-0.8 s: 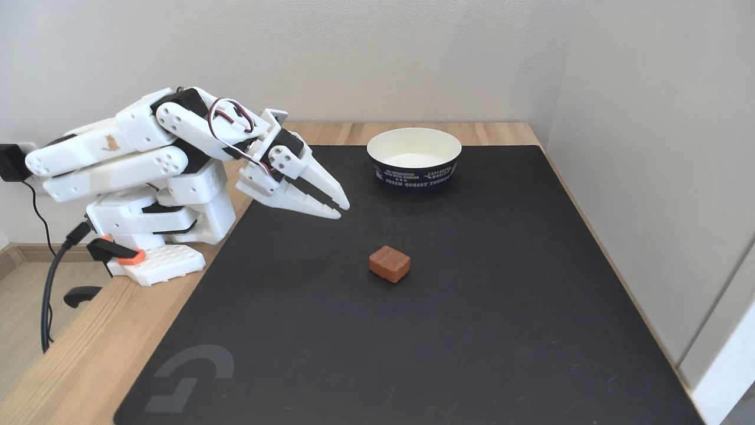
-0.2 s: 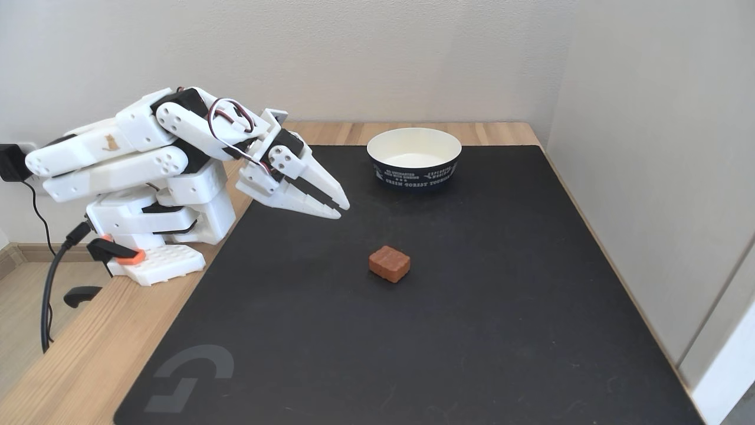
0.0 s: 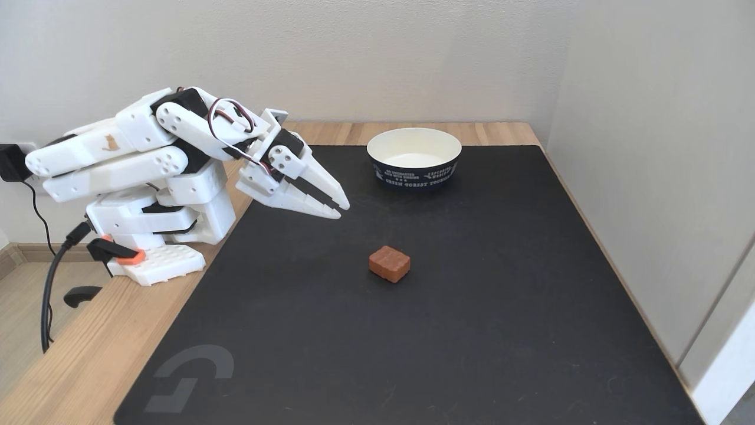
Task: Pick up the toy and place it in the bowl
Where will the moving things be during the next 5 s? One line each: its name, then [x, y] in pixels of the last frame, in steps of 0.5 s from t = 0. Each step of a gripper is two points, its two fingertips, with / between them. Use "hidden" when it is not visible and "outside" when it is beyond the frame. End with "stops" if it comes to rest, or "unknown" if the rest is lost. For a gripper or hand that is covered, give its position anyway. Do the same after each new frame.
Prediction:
small brown toy block: [389, 263] [389, 263] [389, 263] [389, 263] [389, 263] [389, 263] [388, 265] [409, 236] [414, 124] [403, 124] [427, 159]
gripper: [342, 215]/[342, 215] [342, 215]/[342, 215] [344, 217]/[365, 191] [338, 184]/[360, 152] [353, 207]/[392, 188] [359, 266]/[396, 250] [361, 291]/[391, 278] [381, 278]/[386, 275] [422, 116]/[425, 112] [405, 136]/[407, 132] [405, 133]/[411, 124]

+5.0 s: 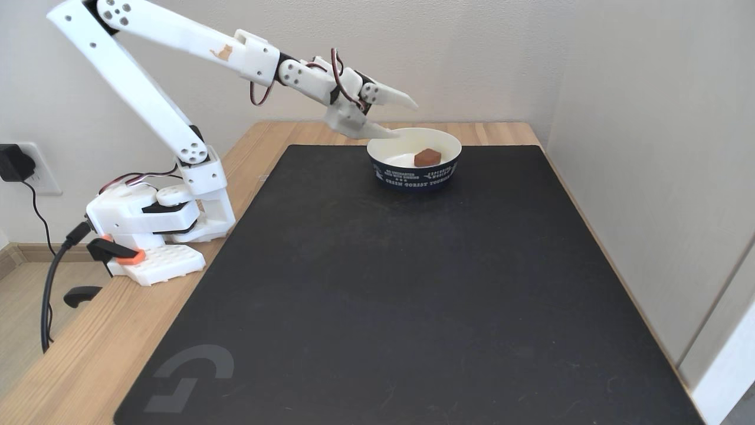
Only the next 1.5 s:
gripper: [405, 133]/[411, 124] [393, 152]/[394, 151] [360, 201]/[360, 201] [343, 217]/[344, 217]

